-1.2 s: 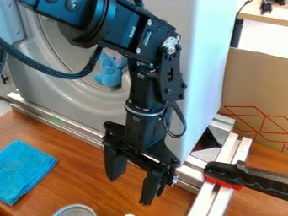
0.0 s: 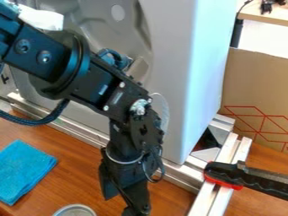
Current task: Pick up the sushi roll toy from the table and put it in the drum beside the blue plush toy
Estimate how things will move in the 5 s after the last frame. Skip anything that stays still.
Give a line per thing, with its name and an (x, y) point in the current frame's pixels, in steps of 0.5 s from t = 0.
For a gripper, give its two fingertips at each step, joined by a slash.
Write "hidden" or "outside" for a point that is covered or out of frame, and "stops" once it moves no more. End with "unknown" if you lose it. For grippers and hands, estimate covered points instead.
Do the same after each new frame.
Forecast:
sushi roll toy: hidden hidden hidden hidden (127, 191) (101, 129) (72, 83) (73, 66) (78, 65) (84, 68) (90, 70)
black robot gripper: (108, 198)/(130, 214) (108, 204)/(127, 214) (111, 213)/(128, 214) (114, 214)/(131, 214) (119, 194)/(134, 200) (93, 134)/(108, 143) (64, 88)/(79, 95) (65, 71)/(79, 78) (70, 70)/(84, 76) (74, 72)/(89, 79) (76, 75)/(94, 83)

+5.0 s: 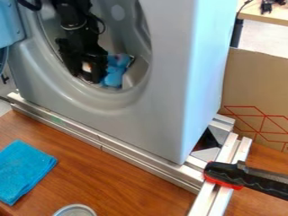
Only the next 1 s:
black robot gripper: (76, 75)/(94, 83) (56, 88)/(80, 97) (27, 124)/(54, 136)

